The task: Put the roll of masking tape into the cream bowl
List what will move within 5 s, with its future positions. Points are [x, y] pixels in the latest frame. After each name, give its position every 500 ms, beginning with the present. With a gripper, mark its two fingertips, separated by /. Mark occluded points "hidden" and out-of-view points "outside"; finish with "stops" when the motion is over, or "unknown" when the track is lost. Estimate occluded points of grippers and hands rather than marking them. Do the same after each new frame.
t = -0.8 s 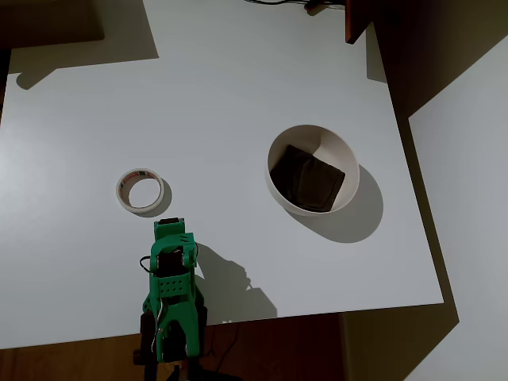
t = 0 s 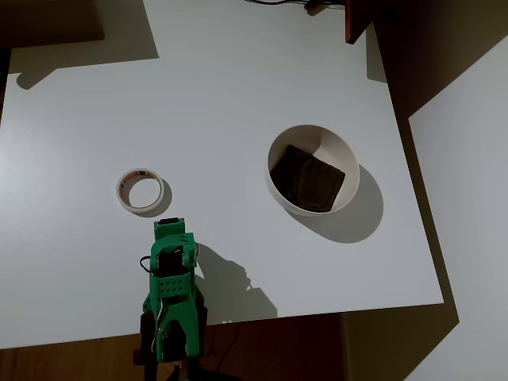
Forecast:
roll of masking tape: [141, 190] [141, 190] [141, 190] [141, 190] [141, 190] [141, 190] [141, 190] [141, 190] [141, 190] [139, 183] [159, 172]
gripper: [172, 226]/[172, 226] [172, 226]/[172, 226] [172, 226]/[172, 226] [169, 223]/[169, 222] [156, 209]/[156, 209] [149, 212]/[148, 200] [151, 213]/[150, 201] [150, 213]/[149, 201] [147, 214]/[147, 211] [145, 206]/[145, 203] [158, 198]/[158, 194]

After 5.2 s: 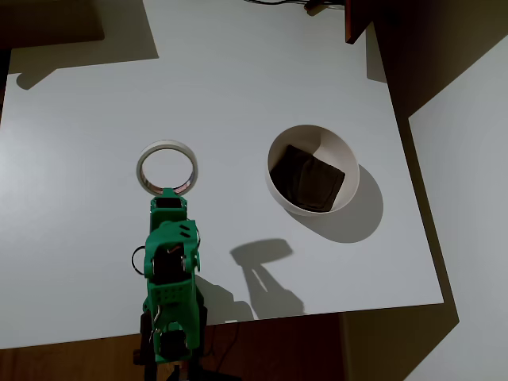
roll of masking tape: [167, 168] [227, 160] [291, 151] [315, 163] [319, 173] [313, 177] stops
gripper: [169, 192]/[170, 189] [221, 182]/[222, 179] [284, 168]/[286, 166] [315, 181]/[317, 179] [310, 184]/[315, 180] [311, 177]/[311, 177] [277, 155]/[277, 155] [200, 158]/[200, 158] [175, 188]/[175, 188] [170, 210]/[170, 210] [168, 219]/[168, 219]

